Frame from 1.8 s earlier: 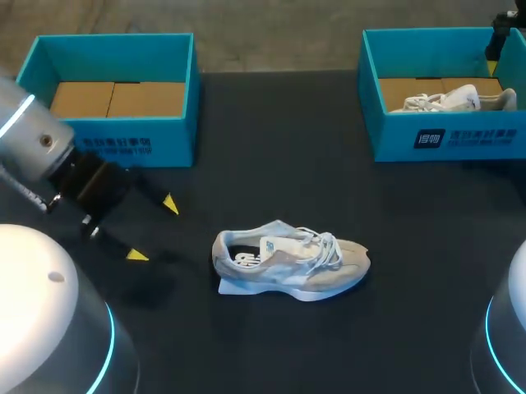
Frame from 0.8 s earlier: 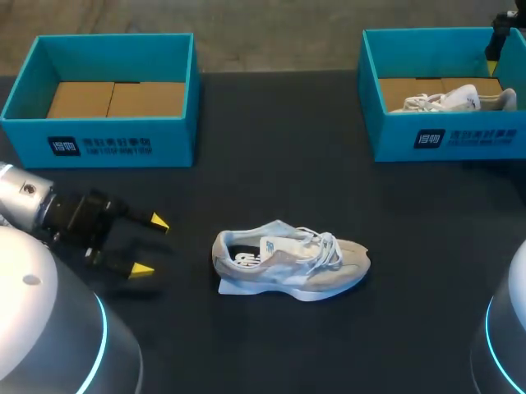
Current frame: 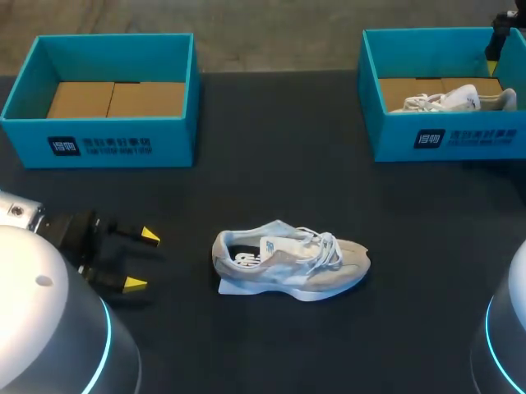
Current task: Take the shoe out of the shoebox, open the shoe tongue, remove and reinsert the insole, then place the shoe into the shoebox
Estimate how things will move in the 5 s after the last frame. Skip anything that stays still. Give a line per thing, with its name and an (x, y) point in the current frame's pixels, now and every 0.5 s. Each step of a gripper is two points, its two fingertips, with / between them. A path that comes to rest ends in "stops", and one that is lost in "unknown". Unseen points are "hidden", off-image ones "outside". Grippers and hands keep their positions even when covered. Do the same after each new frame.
robot's left gripper: (157, 245)/(146, 283) (164, 248)/(159, 286) (179, 244)/(175, 280) (204, 243)/(202, 279) (217, 246)/(215, 282) (227, 249)/(225, 285) (236, 246)/(234, 282) (246, 246)/(244, 282) (253, 249)/(249, 285) stops

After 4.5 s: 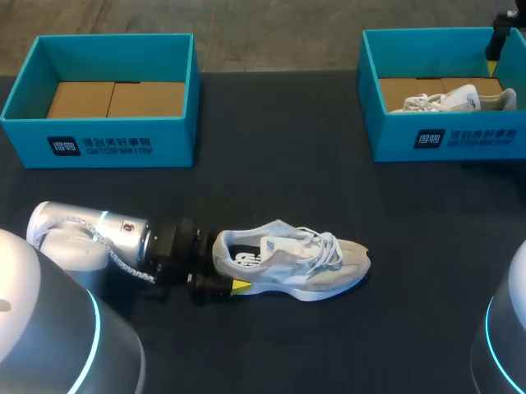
robot's right gripper: (492, 74)/outside (492, 74)/outside (482, 65)/outside (447, 83)/(497, 88) (439, 87)/(489, 93) (365, 132)/(415, 139) (330, 170)/(379, 180) (321, 181)/(369, 191) (283, 207)/(332, 212) (265, 229)/(314, 230) (251, 242)/(298, 237)

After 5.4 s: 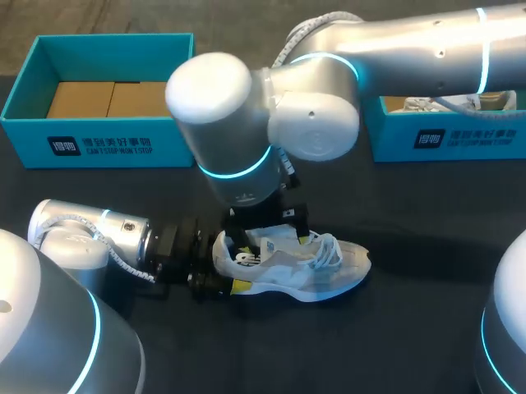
robot's right gripper: (253, 250)/(298, 242) (263, 251)/(306, 240) (267, 252)/(310, 242) (272, 251)/(316, 242) (273, 253)/(317, 245) (286, 240)/(332, 234) (285, 243)/(331, 242) (286, 244)/(309, 243) (288, 244)/(308, 244) (301, 243)/(307, 243) (316, 241)/(318, 241)

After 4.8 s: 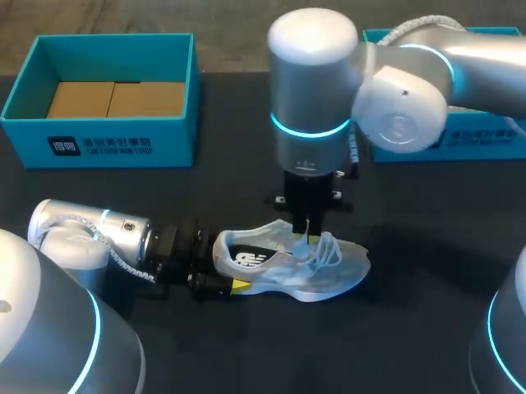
robot's right gripper: (306, 241)/(307, 242) (337, 244)/(338, 245) (357, 255)/(358, 256) (351, 248)/(363, 257) (334, 226)/(373, 249) (315, 209)/(352, 216) (300, 208)/(302, 207) (287, 210)/(287, 210) (273, 230)/(273, 230) (264, 230)/(264, 230) (261, 241)/(261, 241)

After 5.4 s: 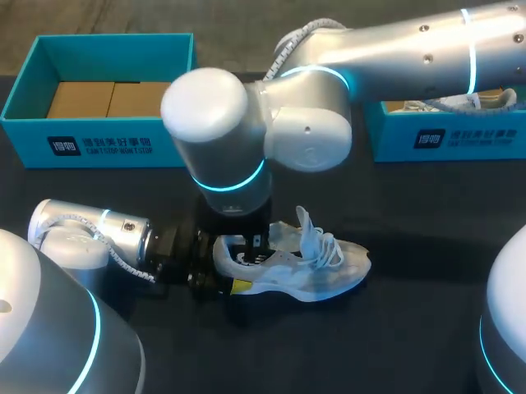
robot's right gripper: (264, 248)/(264, 248) (272, 254)/(272, 254) (267, 247)/(267, 247) (271, 257)/(271, 257) (285, 256)/(285, 256) (289, 254)/(289, 251) (290, 264)/(292, 253) (289, 268)/(292, 255) (285, 277)/(288, 265) (283, 277)/(283, 275) (286, 272)/(286, 270)

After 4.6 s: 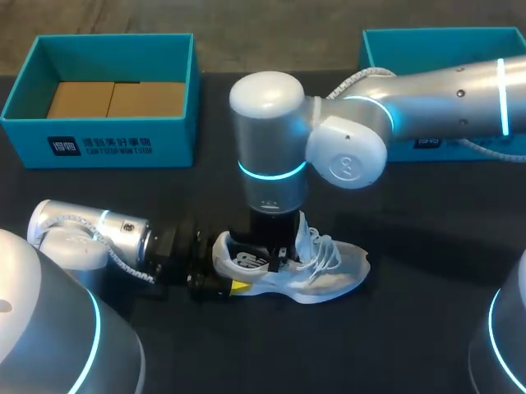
black insole with white logo: (288, 266) (288, 263) (289, 259) (288, 256) (286, 257) (283, 255) stops
robot's right gripper: (283, 277)/(284, 275) (287, 269)/(287, 267) (291, 261)/(292, 259) (286, 257)/(286, 255) (280, 261)/(279, 246) (281, 258)/(282, 239) (280, 248)/(280, 228) (267, 235)/(265, 219) (259, 240)/(257, 218) (258, 231)/(255, 214) (255, 228)/(252, 219)

